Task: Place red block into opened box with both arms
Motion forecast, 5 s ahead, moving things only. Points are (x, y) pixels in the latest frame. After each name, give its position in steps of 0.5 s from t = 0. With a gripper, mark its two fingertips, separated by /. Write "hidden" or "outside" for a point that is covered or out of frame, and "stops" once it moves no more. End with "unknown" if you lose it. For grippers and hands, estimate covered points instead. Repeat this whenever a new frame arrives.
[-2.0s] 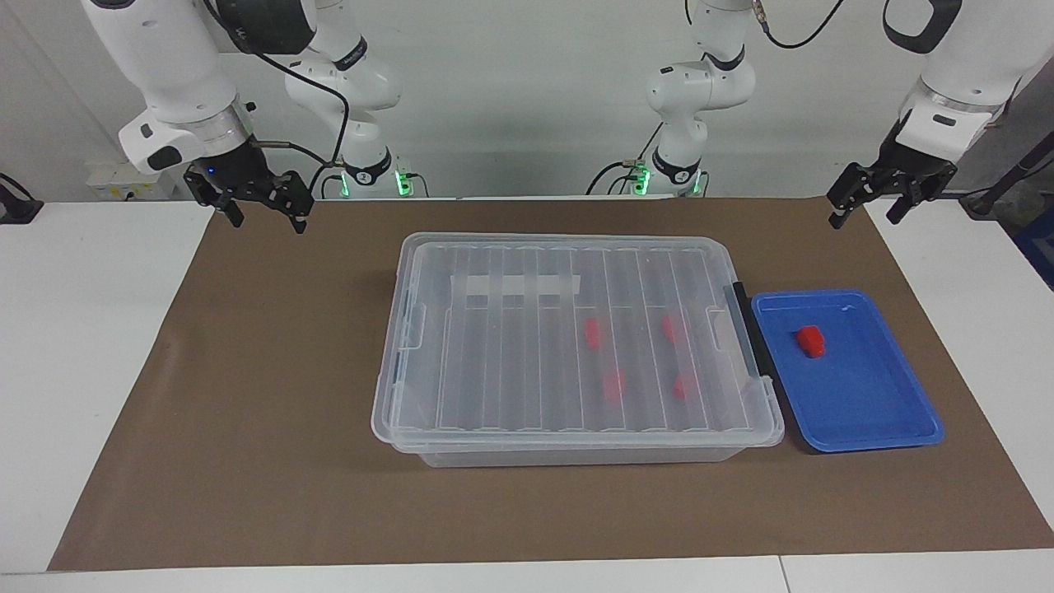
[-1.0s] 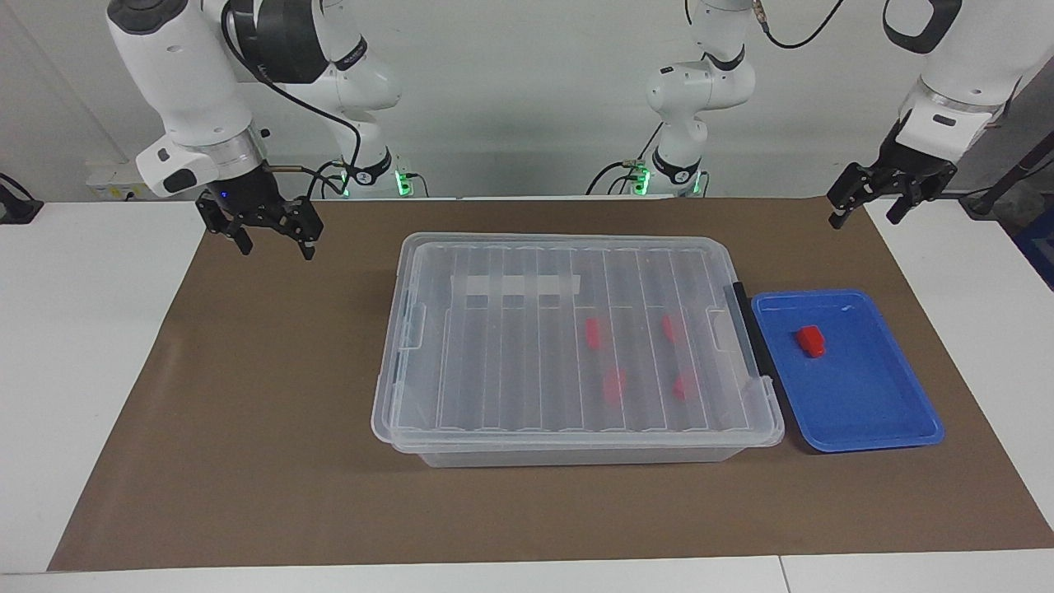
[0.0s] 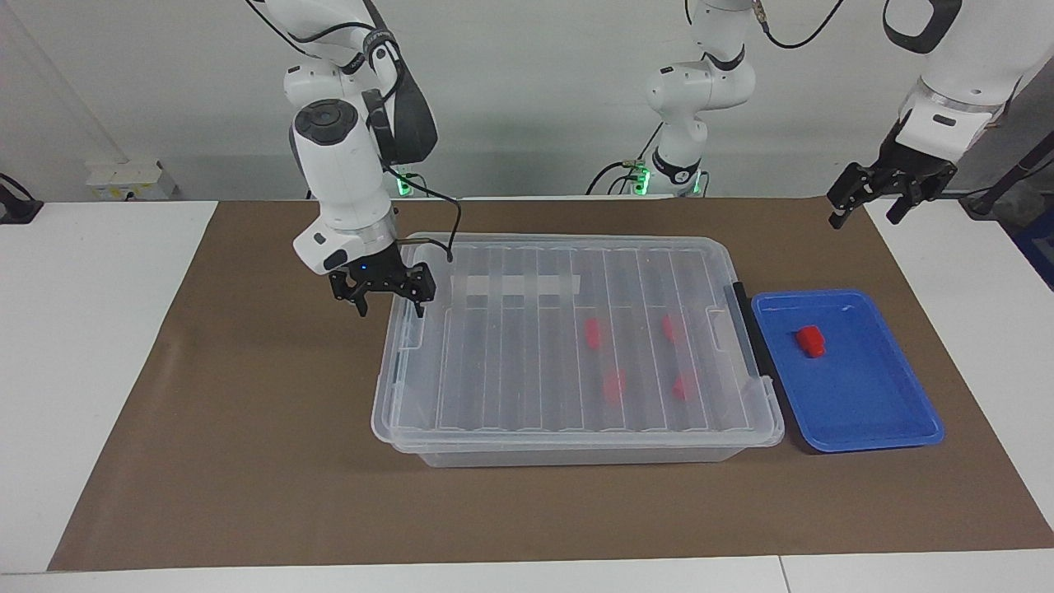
clear plastic lid: (573, 338) (573, 338) (545, 338) (527, 338) (489, 338) (447, 336) (433, 336) stops
red block: (810, 341) (810, 341) (810, 341) (810, 341) (810, 341) (810, 341) (810, 341) (810, 342) (810, 337) (826, 269) (719, 296)
robot's left gripper: (839, 224)/(891, 219) (839, 224)/(891, 219) (838, 224)/(891, 219) (841, 233)/(893, 227) (841, 325)/(882, 313) (803, 334)/(843, 325) (782, 340)/(824, 339) (788, 344)/(814, 344) (803, 333)/(819, 333) (802, 264)/(818, 259) (683, 309)/(697, 301)
robot's right gripper: (366, 312)/(418, 313) (357, 315)/(409, 317) (326, 323)/(380, 321) (298, 329)/(353, 322) (268, 335)/(323, 321) (226, 337)/(280, 316) (222, 337)/(277, 315) (223, 316)/(280, 300) (253, 273)/(312, 269) (244, 243)/(304, 248) (242, 236)/(300, 243)

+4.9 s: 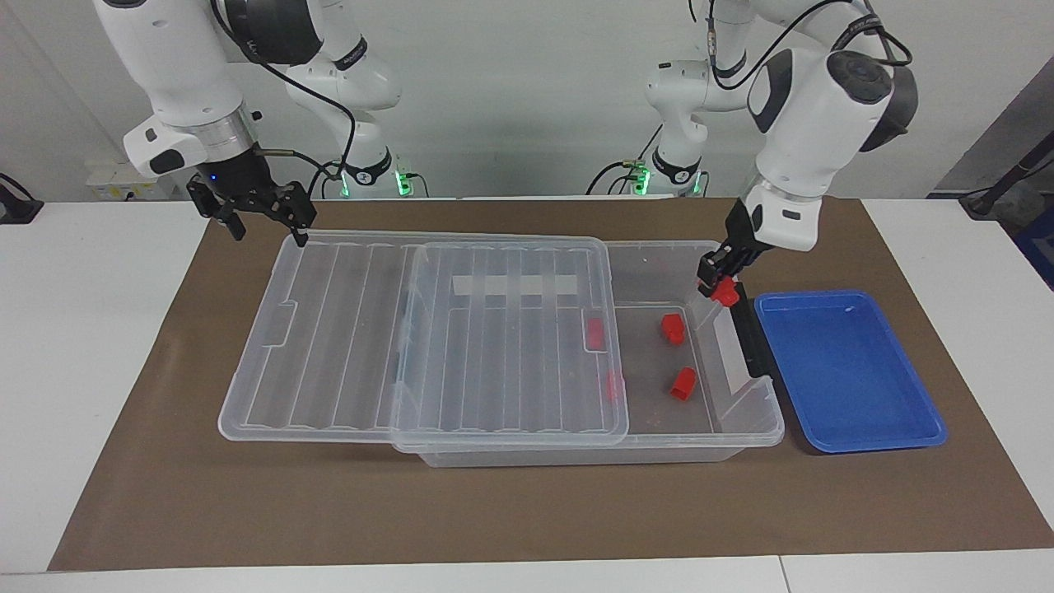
red block: (725, 292) (679, 329) (653, 363) stops
robot's left gripper: (691, 303)/(704, 296) (663, 343)/(677, 336) (639, 368)/(653, 361) (640, 372)/(654, 366) (639, 373)/(653, 366) (633, 375)/(659, 363) (642, 370)/(668, 356) (657, 351)/(684, 336) (704, 311)/(733, 294) (801, 244)/(838, 235) (844, 232)/(899, 227)
robot's right gripper: (242, 236)/(300, 243) (246, 240)/(303, 247) (247, 240)/(303, 246) (248, 241)/(304, 247) (248, 240)/(305, 247) (249, 241)/(306, 248) (237, 240)/(293, 248) (235, 238)/(291, 246) (233, 239)/(288, 248) (200, 272)/(239, 278) (214, 324)/(214, 324)

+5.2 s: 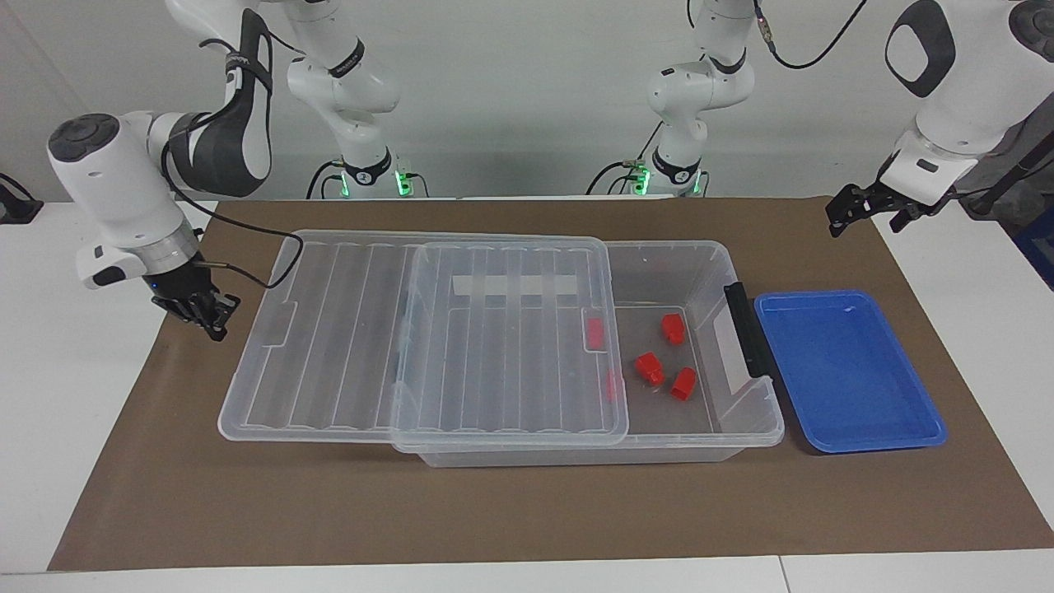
clear plastic lid: (432, 336) (438, 336) (472, 336) (534, 338) (555, 338) (570, 338) stops
robot's left gripper: (838, 232)/(893, 227) (852, 212)/(910, 206) (836, 208)/(896, 204) (854, 210)/(913, 204) (842, 219)/(897, 215) (823, 211)/(878, 210) (827, 209)/(882, 207) (827, 222)/(882, 220) stops
robot's right gripper: (219, 335)/(220, 335) (253, 341)/(254, 341) (297, 338)/(297, 338) (354, 330)/(354, 330) (373, 326)/(373, 326) (382, 324)/(383, 324) (388, 322)/(388, 322) (388, 321)/(388, 321) (357, 295)/(357, 295) (277, 269)/(313, 272) (237, 225)/(297, 232)

